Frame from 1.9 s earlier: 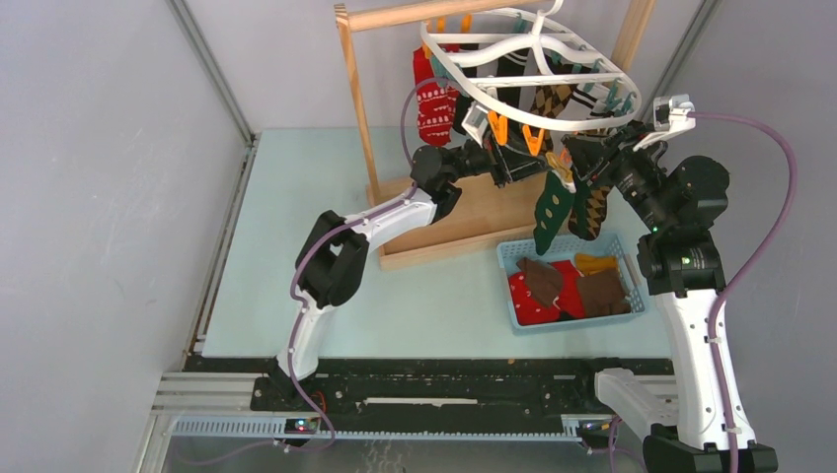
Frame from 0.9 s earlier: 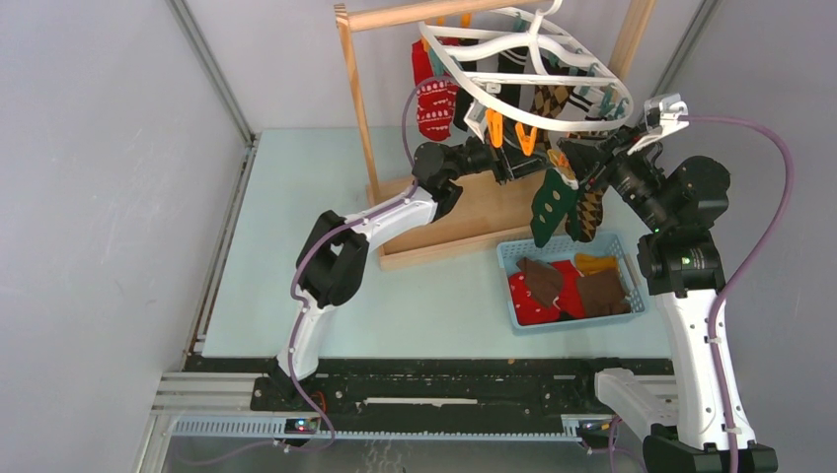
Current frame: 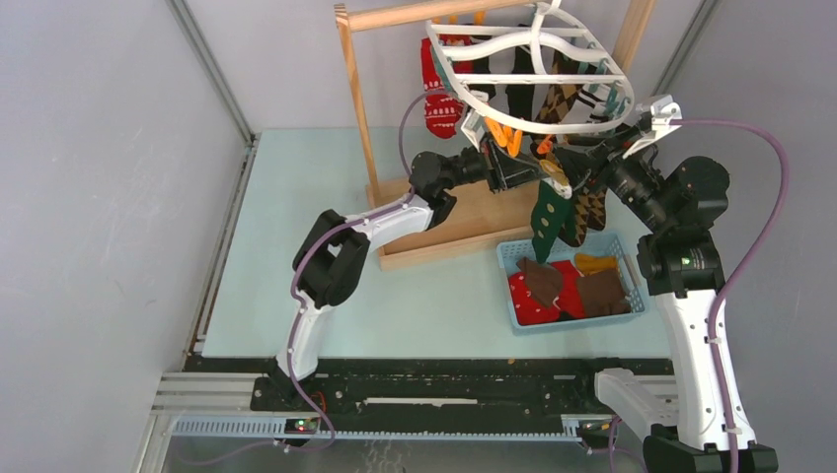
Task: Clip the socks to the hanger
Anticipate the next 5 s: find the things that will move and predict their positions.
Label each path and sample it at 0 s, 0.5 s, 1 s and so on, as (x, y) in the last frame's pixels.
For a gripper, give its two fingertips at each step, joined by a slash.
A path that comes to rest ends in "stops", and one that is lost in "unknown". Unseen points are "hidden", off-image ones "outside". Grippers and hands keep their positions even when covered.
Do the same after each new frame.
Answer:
green dotted sock with yellow cuff: (551, 209) (526, 227) (502, 241) (487, 250) (482, 258) (485, 265) (497, 266) (515, 263) (547, 247) (549, 242) (551, 238)
robot's left gripper: (550, 170)/(550, 170) (525, 185)/(525, 185) (499, 205)/(499, 205) (483, 214)/(483, 214) (486, 228)/(486, 228) (489, 239)/(489, 239) (493, 236)/(493, 236) (491, 225)/(496, 241) (471, 179)/(489, 209) (458, 154)/(475, 166) (487, 136)/(518, 152)
robot's right gripper: (555, 145)/(571, 137) (556, 165)/(579, 150) (548, 219)/(569, 194) (512, 267)/(523, 231) (497, 249)/(506, 221) (495, 260)/(502, 232) (498, 256)/(501, 245) (509, 250)/(509, 250) (550, 231)/(550, 231) (561, 221)/(561, 221) (565, 216)/(565, 216)

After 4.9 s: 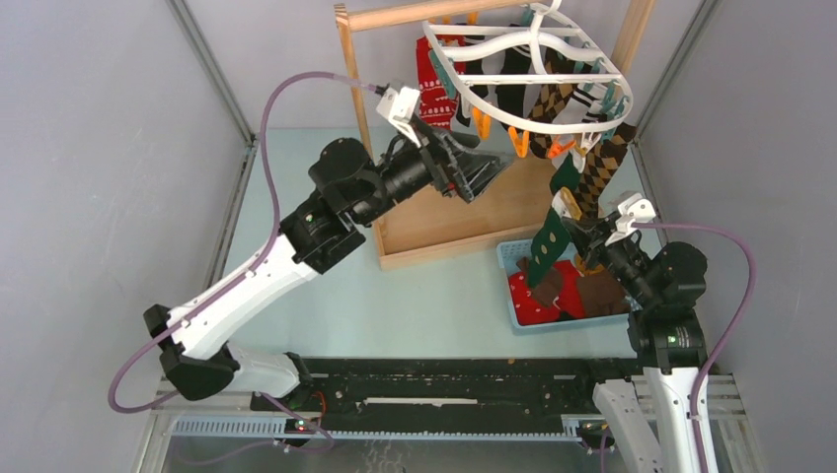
robot's left gripper: (481, 140)/(511, 156) (543, 154)/(570, 166) (545, 157)/(574, 172) (545, 135)/(576, 150) (548, 145)/(575, 158) (536, 156)/(564, 173) (539, 138)/(568, 156) (547, 137)/(575, 156) (549, 124)/(580, 144) (552, 125)/(582, 144) (562, 125)/(573, 132)

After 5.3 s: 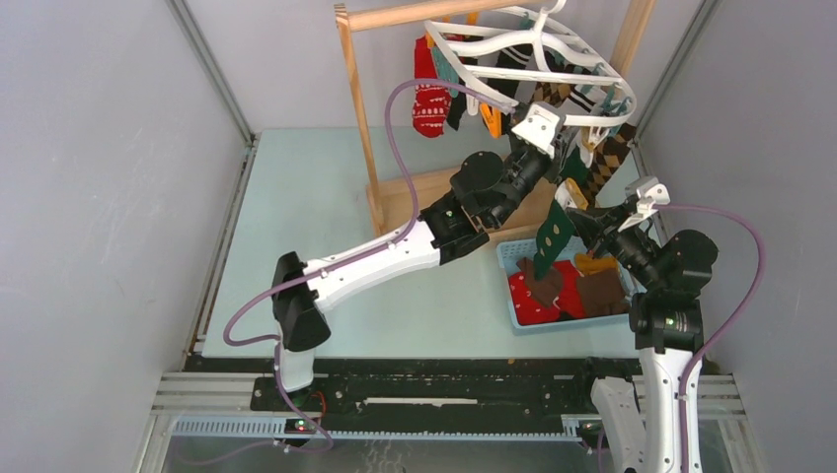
green dotted sock with yellow cuff: (556, 229) (549, 221) (543, 212) (537, 211) (536, 210) (538, 206) (540, 202) (542, 200) (541, 205) (543, 213) (542, 212)
robot's right gripper: (569, 207)/(569, 207) (563, 199)/(563, 199) (551, 185)/(551, 185) (551, 184)/(551, 184) (553, 183)/(553, 183) (557, 177)/(557, 177) (556, 178)/(556, 178) (551, 174)/(551, 174) (556, 177)/(556, 177) (559, 192)/(559, 192) (556, 185)/(556, 185)

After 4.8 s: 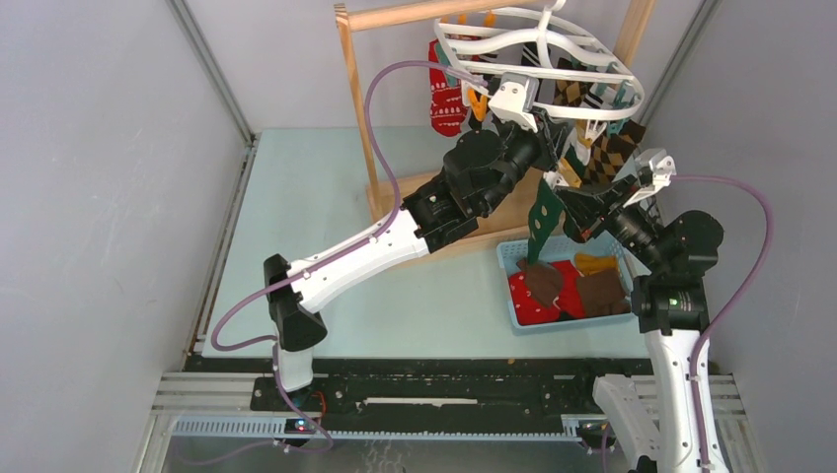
robot's left gripper: (562, 116)/(570, 118) (564, 115)/(571, 117) (564, 115)/(572, 117) (563, 116)/(571, 118) (564, 118)/(572, 119) (562, 119)/(570, 121) (562, 118)/(569, 120) (562, 118)/(569, 120) (557, 117)/(573, 120) (543, 117)/(577, 124) (520, 146)/(555, 164)
robot's right gripper: (558, 186)/(558, 186) (556, 184)/(556, 184) (555, 183)/(555, 183) (555, 180)/(555, 180) (556, 178)/(556, 178) (557, 172)/(557, 172) (557, 170)/(557, 170) (557, 169)/(557, 169) (556, 171)/(556, 171) stops

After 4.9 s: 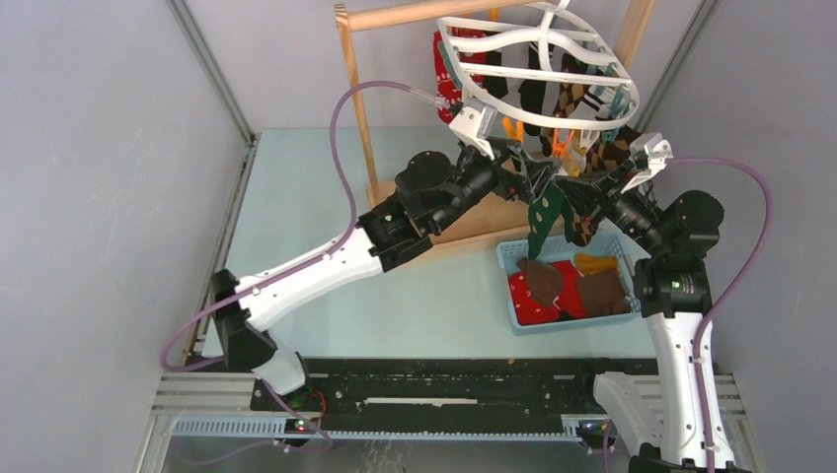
green dotted sock with yellow cuff: (547, 205) (562, 196) (579, 187) (597, 175) (602, 164) (605, 154) (606, 155) (609, 168) (602, 183) (566, 186) (554, 187)
orange clothes clip: (561, 144) (575, 146) (599, 139) (617, 130) (630, 120) (641, 111) (640, 111) (629, 122) (616, 133) (589, 141) (576, 144)
robot's left gripper: (522, 143)/(559, 159) (473, 180)/(506, 208) (421, 194)/(455, 217) (416, 194)/(451, 216) (413, 195)/(448, 216) (412, 193)/(447, 212) (413, 193)/(448, 212) (413, 192)/(448, 211) (408, 192)/(443, 211) (400, 196)/(435, 215) (369, 201)/(405, 211)
robot's right gripper: (557, 176)/(558, 176) (578, 178)/(579, 177) (604, 169)/(606, 168) (627, 140)/(629, 139) (635, 120)/(637, 120) (639, 109)/(641, 109) (636, 108)/(638, 108) (633, 126)/(644, 123) (627, 152)/(650, 146) (625, 184)/(656, 176) (614, 209)/(649, 205)

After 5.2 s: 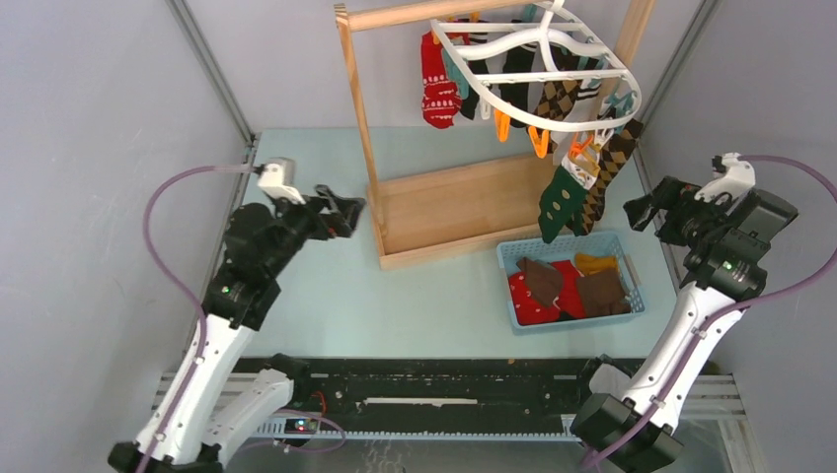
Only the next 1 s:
robot's left gripper: (328, 199)/(363, 199) (288, 193)/(324, 188) (293, 197)/(331, 195)
robot's right gripper: (629, 204)/(667, 213) (661, 188)/(702, 210) (662, 187)/(705, 209)

